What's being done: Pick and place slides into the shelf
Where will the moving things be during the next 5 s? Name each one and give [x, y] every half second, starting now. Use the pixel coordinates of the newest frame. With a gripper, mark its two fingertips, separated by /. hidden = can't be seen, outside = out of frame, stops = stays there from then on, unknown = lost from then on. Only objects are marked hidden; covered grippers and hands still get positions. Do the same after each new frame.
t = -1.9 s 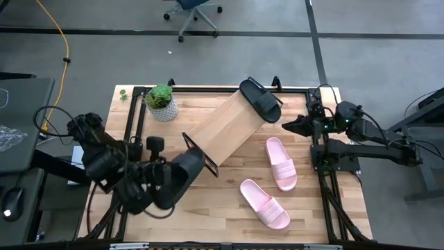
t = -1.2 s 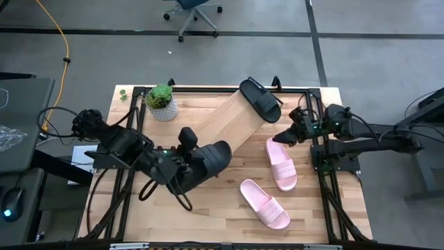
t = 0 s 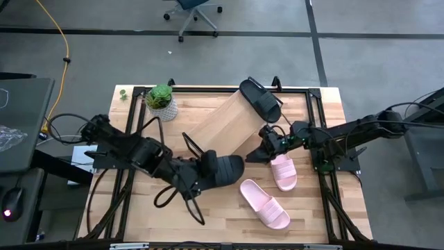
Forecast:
black slide sandal: [212, 174] [216, 171] [220, 168] [222, 165] [220, 161] [219, 154] [230, 134] [242, 116] stops
robot's left gripper: [216, 170]/[216, 170] [222, 167]/[222, 167] [224, 166]/[224, 166] [225, 164]/[225, 164] [224, 153]/[219, 155] [213, 138]/[208, 141] [198, 119]/[196, 125] [190, 128]/[189, 133] [190, 134]/[189, 136] [190, 135]/[189, 136] [189, 138]/[189, 138]
robot's right gripper: [246, 157]/[245, 160] [246, 157]/[245, 161] [246, 158]/[245, 160] [245, 158]/[245, 158] [244, 154]/[244, 155] [243, 150]/[243, 150] [252, 132]/[252, 133] [270, 122]/[270, 122] [274, 131]/[274, 131] [264, 138]/[263, 139] [258, 135]/[258, 136]

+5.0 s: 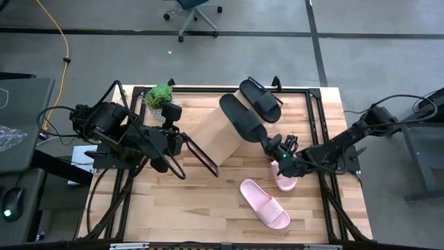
robot's right gripper: [258, 134]/[258, 135] [257, 129]/[257, 130] [256, 128]/[256, 129] [258, 129]/[258, 130] [260, 129]/[260, 129] [261, 127]/[261, 128] [262, 127]/[262, 128] [262, 126]/[263, 129] [263, 127]/[264, 132] stops

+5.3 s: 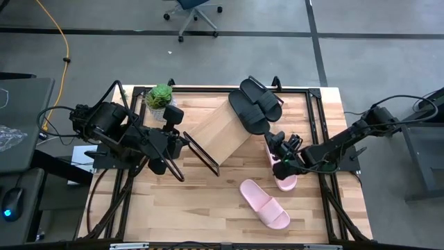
robot's left gripper: [189, 142]/[189, 142] [189, 142]/[189, 142] [189, 142]/[189, 143] [189, 142]/[189, 142] [193, 142]/[193, 143] [202, 145]/[202, 145] [212, 154]/[212, 155] [214, 155]/[214, 155] stops
robot's right gripper: [264, 131]/[265, 135] [265, 134]/[266, 137] [276, 148]/[277, 148] [279, 172]/[278, 167] [290, 175]/[291, 165] [299, 170]/[301, 161] [298, 183]/[299, 174] [289, 182]/[290, 174] [284, 189]/[284, 180] [286, 179]/[286, 171] [282, 172]/[283, 164]

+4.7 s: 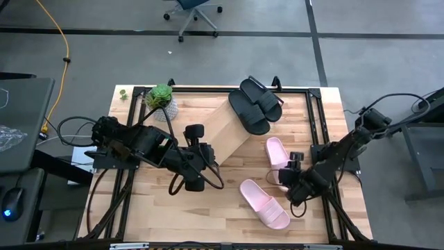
robot's left gripper: [214, 157]/[214, 157] [214, 157]/[214, 157] [213, 160]/[213, 161] [214, 161]/[214, 162] [216, 168]/[216, 168] [215, 174]/[215, 175] [210, 181]/[210, 181] [210, 180]/[210, 180] [211, 179]/[211, 179] stops
robot's right gripper: [285, 175]/[285, 167] [282, 171]/[282, 163] [283, 181]/[282, 173] [285, 178]/[286, 171] [282, 180]/[287, 175] [267, 189]/[271, 186] [259, 184]/[261, 183] [262, 186]/[261, 186] [259, 190]/[258, 190] [265, 204]/[264, 205] [261, 210]/[260, 211]

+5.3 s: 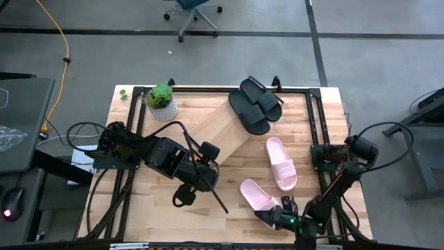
robot's left gripper: [212, 177]/[212, 177] [212, 177]/[212, 177] [220, 182]/[219, 183] [228, 190]/[228, 190] [237, 197]/[237, 198] [237, 196]/[237, 196] [230, 193]/[230, 193] [226, 191]/[226, 191] [223, 193]/[223, 193] stops
robot's right gripper: [255, 212]/[255, 213] [255, 207]/[257, 208] [275, 199]/[280, 198] [281, 197]/[285, 196] [288, 188]/[293, 186] [296, 178]/[300, 175] [293, 168]/[296, 165] [286, 160]/[288, 156] [285, 165]/[287, 157] [283, 167]/[284, 159] [284, 171]/[284, 163]

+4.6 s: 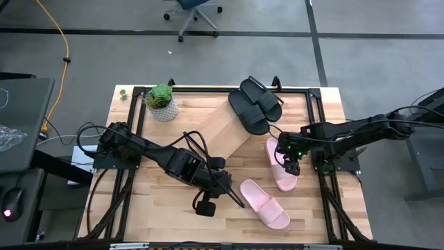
pink slide sandal: [282, 165] [282, 167] [283, 173] [282, 177] [281, 180] [280, 181] [279, 183] [278, 184] [277, 185] [277, 185] [280, 182]
pink slide sandal: [265, 204] [265, 204] [265, 205] [263, 209] [262, 211] [261, 213] [261, 214] stops
robot's right gripper: [283, 167]/[284, 159] [285, 173]/[285, 165] [287, 178]/[287, 174] [281, 181]/[281, 179] [283, 183]/[283, 183] [280, 185]/[280, 182] [280, 185]/[280, 182] [276, 189]/[276, 185] [277, 190]/[277, 190] [278, 190]/[278, 190] [280, 187]/[280, 187]

